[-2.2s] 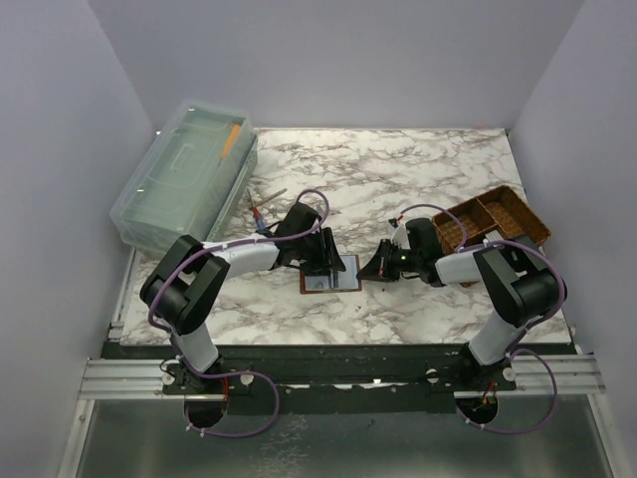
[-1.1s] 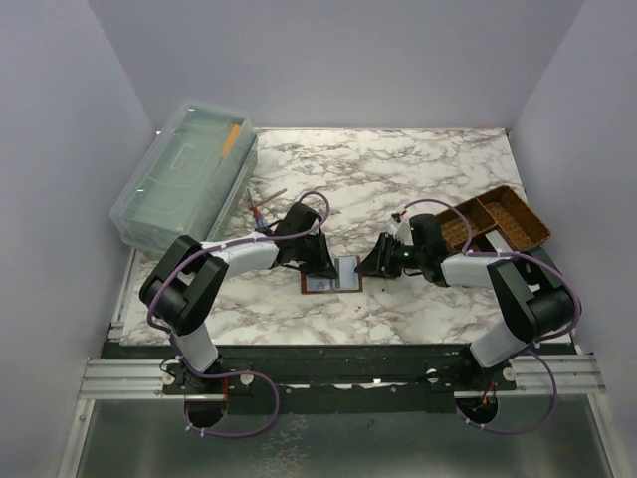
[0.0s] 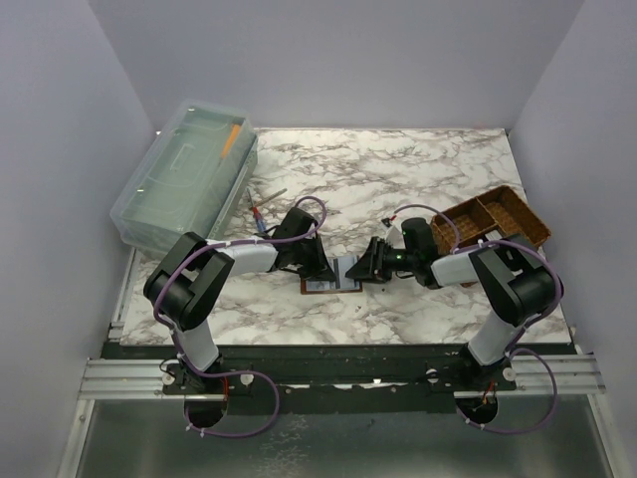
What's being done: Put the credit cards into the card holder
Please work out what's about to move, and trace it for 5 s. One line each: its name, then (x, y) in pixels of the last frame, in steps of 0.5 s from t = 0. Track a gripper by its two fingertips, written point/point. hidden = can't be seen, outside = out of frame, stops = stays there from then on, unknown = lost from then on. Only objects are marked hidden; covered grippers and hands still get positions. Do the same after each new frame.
robot's left gripper: (334, 278)/(334, 278) (322, 260)/(327, 258) (303, 247)/(314, 243) (311, 259)/(324, 254) (321, 273)/(329, 270) (322, 272)/(329, 269) (325, 243)/(339, 240) (327, 251)/(345, 256) (326, 252)/(346, 260) stops
robot's right gripper: (346, 275)/(351, 278) (332, 269)/(336, 271) (315, 269)/(320, 270) (337, 267)/(345, 269) (345, 272)/(353, 274) (343, 272)/(350, 274) (366, 236)/(382, 235) (471, 231)/(496, 229) (485, 242)/(503, 237) (486, 250)/(504, 245) (495, 244)/(505, 241)

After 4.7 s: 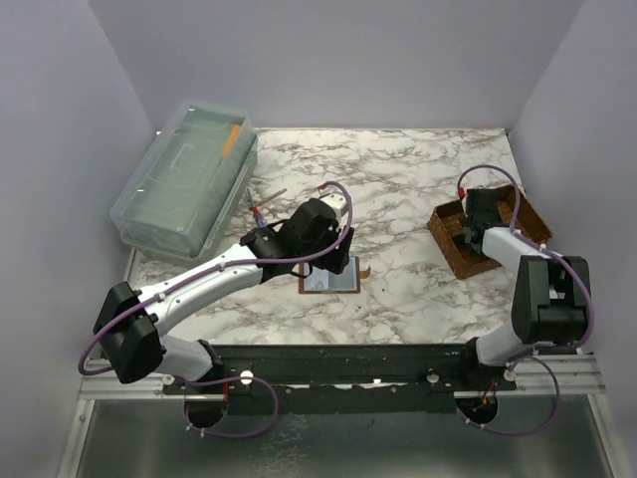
brown wicker tray: (489, 231) (494, 229) (499, 228) stops
black credit card: (474, 251) (477, 248) (479, 247) hidden hidden (399, 224) (363, 231) (355, 238) (335, 254) (319, 268) (320, 271)
robot's left gripper: (326, 251)/(347, 261) (325, 251)/(346, 261) (324, 252)/(346, 261) (321, 251)/(342, 259) (320, 250)/(340, 253) (346, 246)/(360, 241) (347, 234)/(355, 228) (352, 230)/(352, 230) (319, 246)/(319, 246) (318, 261)/(318, 261) (318, 266)/(318, 266)
robot's right gripper: (489, 247)/(504, 242) (499, 241)/(506, 239) (501, 245)/(501, 245) (503, 233)/(503, 233) (485, 217)/(485, 217) (387, 238)/(387, 238) (369, 233)/(369, 233) (363, 239)/(363, 239) (357, 252)/(360, 254) (350, 262)/(350, 262) (351, 267)/(351, 267)

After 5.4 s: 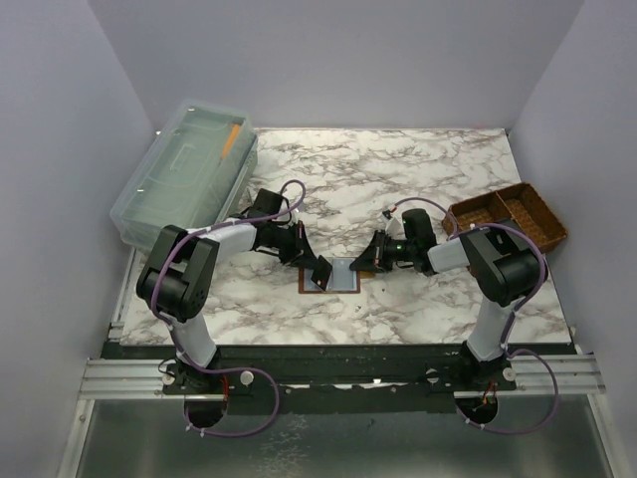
black credit card: (321, 273) (322, 275) (322, 277) (323, 278) (324, 281) (325, 280) (328, 277) (331, 274) (334, 273) (338, 274) (341, 275)
robot's left gripper: (321, 266)/(321, 266) (321, 270)/(321, 270) (321, 272)/(321, 272) (322, 272)/(322, 272) (322, 275)/(322, 275) (322, 277)/(322, 277) (323, 268)/(323, 268) (328, 267)/(328, 267) (326, 271)/(328, 270) (328, 273)/(330, 272) (328, 277)/(334, 275)

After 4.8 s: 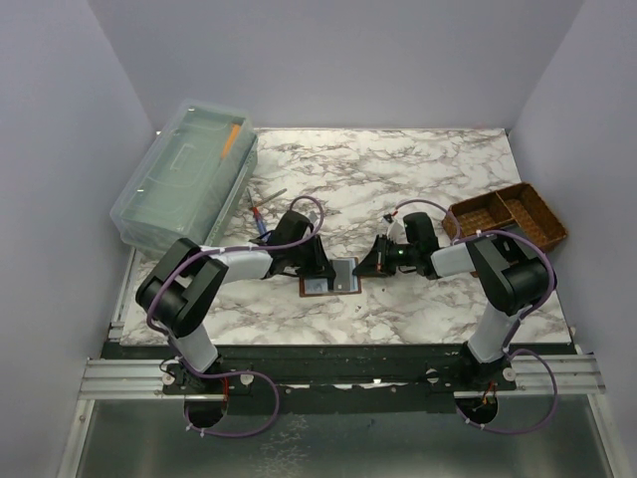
robot's left gripper: (331, 275)/(335, 274) (329, 277)/(333, 276) (332, 278)/(339, 276) (332, 276)/(336, 275) (333, 282)/(335, 282) (332, 282)/(334, 281) (322, 271)/(327, 269) (305, 251)/(315, 249) (334, 279)/(336, 279) stops
robot's right gripper: (354, 272)/(354, 272) (354, 272)/(354, 272) (354, 273)/(354, 273) (353, 271)/(357, 273) (349, 275)/(354, 278) (346, 279)/(350, 281) (328, 266)/(333, 268) (319, 264)/(326, 266) (342, 275)/(348, 278) (345, 272)/(353, 275) (347, 273)/(356, 276)

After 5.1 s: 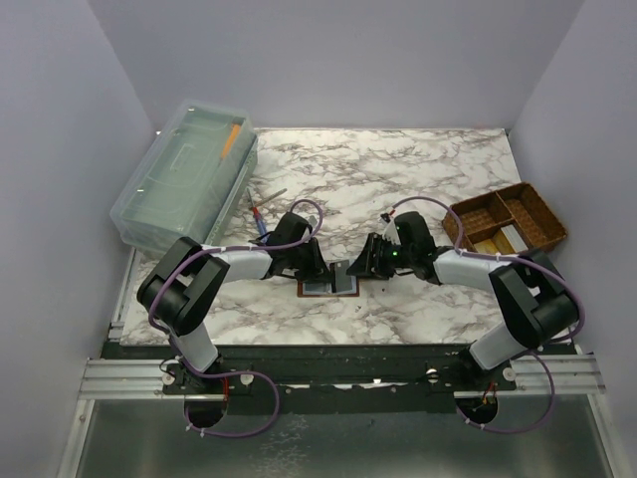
black credit card: (340, 276) (340, 276) (342, 274) (339, 272) (330, 274) (323, 276) stops
robot's left gripper: (333, 279)/(333, 279) (333, 279)/(333, 279) (335, 277)/(336, 277) (335, 275)/(337, 274) (312, 247)/(319, 245) (306, 243)/(316, 242) (313, 272)/(318, 270) (309, 272)/(317, 269) (305, 274)/(314, 269) (305, 272)/(315, 268) (303, 251)/(323, 244)
robot's right gripper: (347, 272)/(356, 275) (348, 275)/(354, 278) (344, 276)/(348, 278) (342, 275)/(347, 277) (318, 272)/(324, 273) (332, 249)/(341, 250) (339, 278)/(341, 278) (332, 272)/(339, 274) (328, 272)/(335, 275) (324, 272)/(330, 275) (357, 243)/(372, 242)

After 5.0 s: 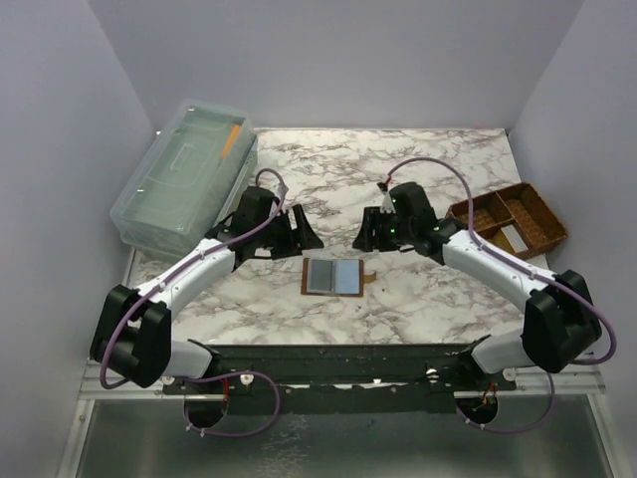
gold credit card: (494, 248) (494, 248) (494, 248) hidden hidden hidden hidden (496, 244) (505, 241) (501, 233) (470, 212)
robot's left gripper: (303, 252)/(323, 245) (337, 249)/(358, 253) (337, 261)/(363, 274) (332, 260)/(360, 274) (332, 260)/(359, 274) (332, 260)/(359, 274) (332, 260)/(359, 274) (332, 262)/(359, 276) (331, 263)/(358, 277) (329, 262)/(357, 274) (321, 251)/(346, 256)
robot's right gripper: (356, 244)/(370, 243) (480, 213)/(500, 214) (498, 236)/(513, 235) (502, 242)/(517, 238) (509, 236)/(514, 234) (512, 234)/(514, 234) (514, 233)/(514, 233) (513, 233)/(513, 233) (512, 236)/(512, 236) (515, 221)/(515, 221) (458, 207)/(458, 207)

